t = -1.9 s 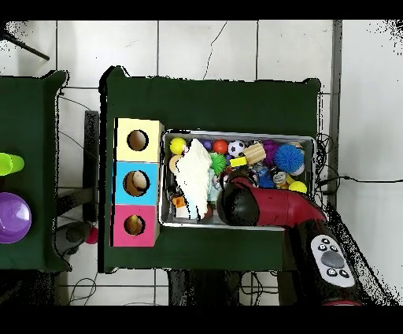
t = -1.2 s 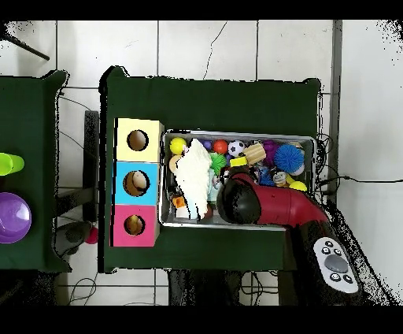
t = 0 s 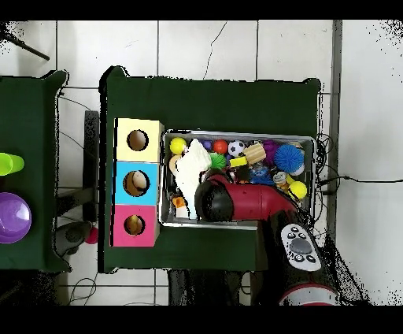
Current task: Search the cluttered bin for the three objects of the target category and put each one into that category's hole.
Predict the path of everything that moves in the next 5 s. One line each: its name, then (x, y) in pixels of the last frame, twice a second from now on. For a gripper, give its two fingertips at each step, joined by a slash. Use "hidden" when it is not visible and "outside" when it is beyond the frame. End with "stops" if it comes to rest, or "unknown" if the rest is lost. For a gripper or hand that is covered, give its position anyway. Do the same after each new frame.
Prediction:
gripper: (213, 170)/(225, 168) (218, 171)/(230, 170) (221, 170)/(233, 169) (223, 170)/(235, 168) (229, 170)/(241, 168) (230, 172)/(241, 170) (231, 171)/(243, 171) (232, 169)/(244, 170) (223, 171)/(235, 173) (215, 172)/(226, 174) (211, 175)/(223, 177)

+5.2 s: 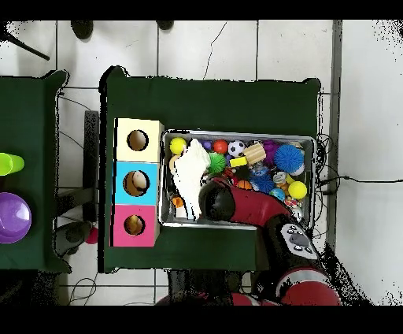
multicolored spiky caterpillar toy: hidden hidden hidden hidden hidden hidden hidden hidden hidden (219, 207) (210, 203)
gripper: (212, 174)/(224, 175) (215, 170)/(227, 168) (224, 171)/(235, 169) (229, 175)/(240, 173) (233, 173)/(244, 173) (229, 174)/(240, 176) (224, 176)/(235, 179) (224, 177)/(225, 177) (222, 179)/(223, 179) (222, 195)/(222, 195) (214, 191)/(215, 191)

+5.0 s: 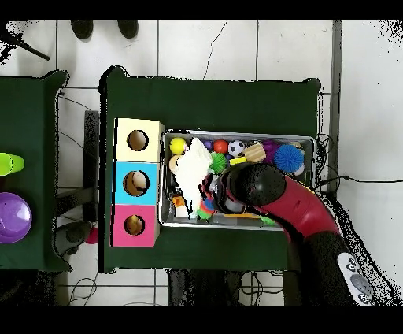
multicolored spiky caterpillar toy: (210, 203) (186, 200) (183, 202) (195, 195) (198, 193) (201, 192) (200, 191) (199, 190) stops
small red-orange wrapped candy: (207, 188) (184, 187) (182, 188) (194, 183) (200, 181) (208, 179) (208, 178) (207, 175) (208, 171) (207, 164) (198, 161)
gripper: (214, 191)/(215, 191) (193, 187)/(194, 187) (190, 189)/(190, 189) (205, 179)/(206, 180) (205, 175)/(217, 177) (211, 173)/(222, 176) (211, 170)/(223, 172) (212, 164)/(224, 166) (219, 159)/(220, 159) (219, 156)/(220, 156) (209, 155)/(210, 156)

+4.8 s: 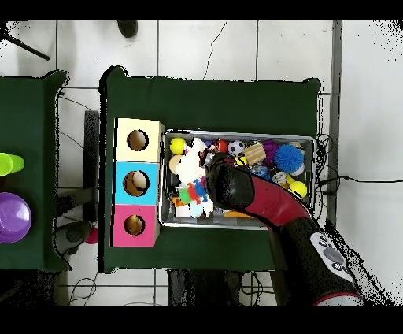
small red-orange wrapped candy: (205, 159) (187, 164) (163, 183) (142, 194) (131, 203) (131, 209) (138, 210) (138, 215) (133, 215) (124, 219) (118, 220)
gripper: (216, 152)/(217, 153) (200, 162)/(201, 162) (172, 180)/(173, 180) (156, 188)/(157, 189) (145, 198)/(146, 198) (145, 206)/(146, 206) (151, 205)/(152, 206) (153, 207)/(154, 208) (147, 210)/(148, 211) (136, 216)/(137, 217) (129, 217)/(130, 218)

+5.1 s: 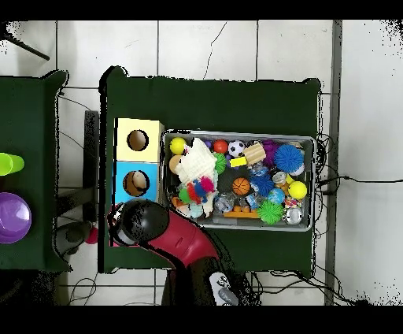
small red-orange wrapped candy: (117, 221) (120, 233) (124, 235) (125, 234) (127, 229) (125, 227) (124, 227) hidden hidden hidden hidden
gripper: (129, 218)/(130, 219) (130, 230)/(131, 230) (135, 239)/(136, 239) (135, 237)/(136, 238) (138, 228)/(139, 229) (137, 227)/(139, 229) (130, 222)/(140, 230) (129, 223)/(139, 230) (118, 235)/(130, 241) (116, 244)/(129, 249) (143, 228)/(157, 230)

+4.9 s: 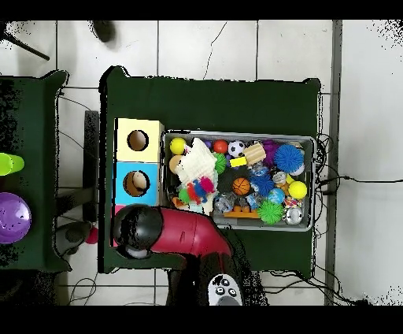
gripper: (140, 231)/(153, 234) (164, 210)/(178, 213) (201, 195)/(214, 198) (244, 192)/(257, 195) (271, 191)/(284, 194) (287, 189)/(301, 189) (277, 186)/(289, 184) (274, 197)/(286, 195) (281, 210)/(293, 209) (292, 220)/(304, 219) (281, 214)/(292, 212)

